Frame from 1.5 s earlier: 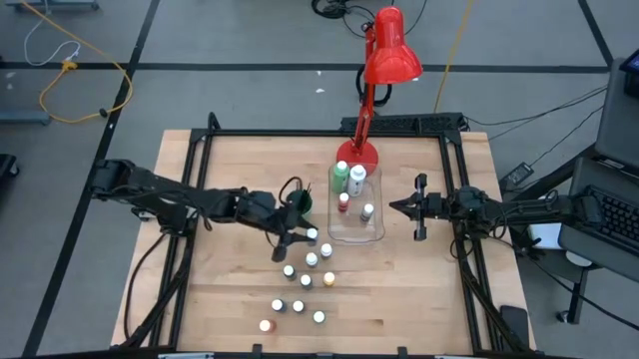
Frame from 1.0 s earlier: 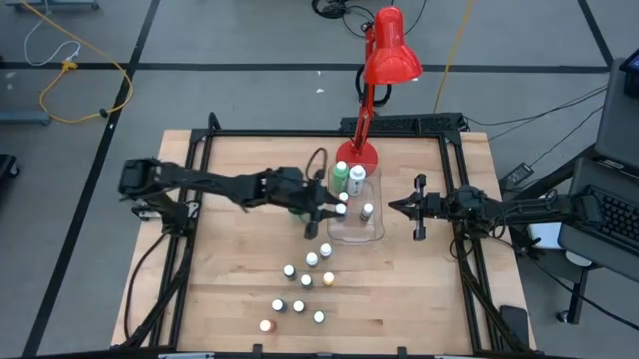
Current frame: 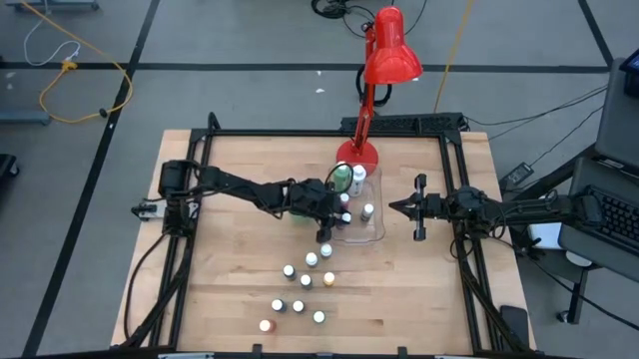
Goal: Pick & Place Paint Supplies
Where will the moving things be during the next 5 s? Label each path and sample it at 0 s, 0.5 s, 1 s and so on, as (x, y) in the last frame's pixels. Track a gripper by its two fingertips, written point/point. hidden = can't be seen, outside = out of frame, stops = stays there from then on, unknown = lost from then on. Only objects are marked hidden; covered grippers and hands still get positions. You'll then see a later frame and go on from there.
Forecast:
robot's left gripper: (348, 216)/(348, 222) (350, 209)/(349, 224) (307, 236)/(300, 249) (279, 268)/(278, 271) (284, 259)/(278, 275) (292, 262)/(284, 280) (294, 262)/(288, 279) (295, 261)/(288, 279) (295, 258)/(290, 275) (295, 259)/(290, 276) (295, 264)/(289, 280)

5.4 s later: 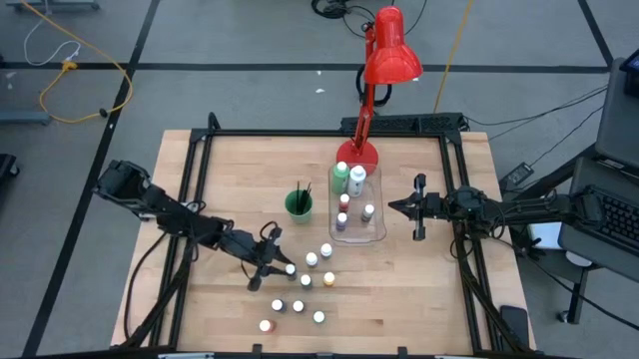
black paint bottle: (291, 271) (299, 257) (330, 228) (361, 198) (358, 203) stops
robot's left gripper: (294, 267)/(291, 273) (302, 252)/(300, 259) (355, 213)/(353, 220) (365, 192)/(364, 197) (363, 199)/(361, 204) (362, 198)/(361, 204) (364, 187)/(360, 203) (296, 223)/(295, 231) (248, 278)/(248, 278) (257, 258)/(257, 258) (255, 224)/(255, 224)

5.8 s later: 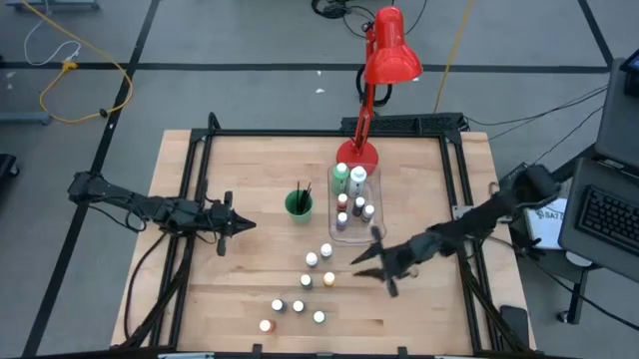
yellow paint bottle: (329, 279) (329, 279) (328, 279) (331, 282) (348, 295) (354, 293) (353, 291) (350, 292) (346, 289) (342, 274) (340, 272)
robot's right gripper: (353, 271)/(351, 261) (333, 291)/(326, 273) (331, 291)/(323, 275) (325, 290)/(317, 275) (329, 299)/(321, 285) (353, 302)/(348, 286) (356, 300)/(358, 285) (349, 308)/(351, 292) (348, 294)/(349, 286) (340, 272)/(341, 263) (336, 273)/(334, 263)

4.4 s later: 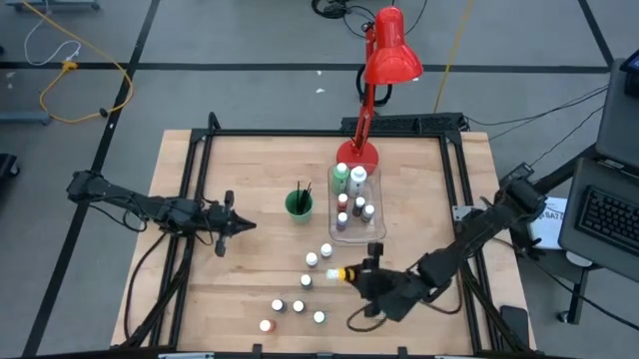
yellow paint bottle: (342, 274) (340, 273) (337, 267) (336, 266) (336, 266) (333, 255) (333, 250) (333, 244) (337, 222) (349, 199) (356, 197)
robot's left gripper: (256, 227)/(256, 227) (260, 217)/(260, 223) (285, 223)/(283, 242) (305, 238)/(299, 258) (311, 246)/(304, 266) (335, 248)/(330, 269) (335, 253)/(332, 265) (336, 248)/(334, 255) (334, 215)/(332, 222) (355, 195)/(355, 202) (358, 191)/(358, 197)
robot's right gripper: (344, 278)/(345, 269) (333, 274)/(332, 263) (335, 270)/(334, 260) (335, 271)/(333, 261) (334, 269)/(332, 259) (332, 259)/(331, 249) (332, 259)/(331, 249) (332, 258)/(331, 248) (350, 256)/(355, 235) (374, 262)/(376, 244) (374, 261)/(377, 244)

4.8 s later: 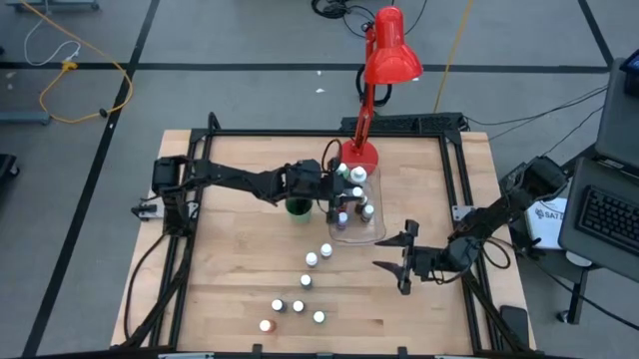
robot's left gripper: (359, 190)/(359, 197) (356, 189)/(355, 196) (354, 192)/(354, 198) (354, 193)/(354, 200) (354, 191)/(354, 201) (321, 186)/(319, 198) (256, 224)/(256, 226) (261, 227)/(261, 229) (260, 232)/(260, 234) stops
robot's right gripper: (374, 262)/(376, 244) (374, 261)/(376, 244) (374, 261)/(376, 244) (374, 261)/(376, 244) (374, 261)/(376, 244) (374, 262)/(376, 245) (366, 270)/(363, 252) (330, 272)/(326, 253) (337, 313)/(324, 295) (319, 325)/(309, 306) (322, 329)/(312, 312)

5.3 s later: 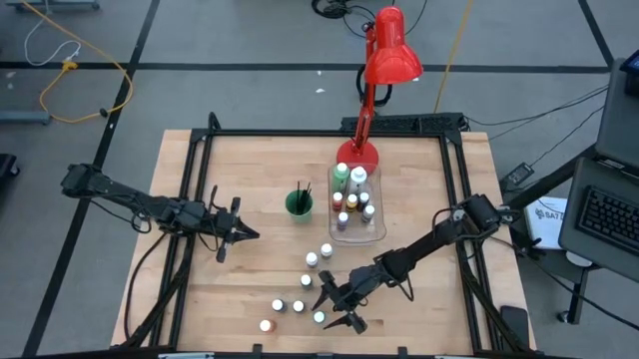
small green paint bottle: (318, 317) (318, 317) (321, 313) (338, 278) (358, 210) (354, 211) (350, 211) stops
robot's left gripper: (259, 236)/(259, 237) (259, 236)/(259, 237) (259, 236)/(259, 238) (259, 236)/(259, 238) (259, 236)/(259, 237) (259, 236)/(259, 238) (259, 236)/(259, 238) (259, 236)/(259, 237) (260, 234)/(259, 236) (261, 239)/(260, 241) (259, 270)/(257, 272)
robot's right gripper: (321, 328)/(311, 311) (318, 328)/(307, 310) (316, 323)/(310, 314) (336, 278)/(334, 269) (354, 207)/(356, 199) (349, 208)/(351, 200) (343, 209)/(345, 201) (343, 208)/(346, 198) (380, 220)/(380, 213) (388, 223)/(388, 222) (388, 224)/(388, 222)

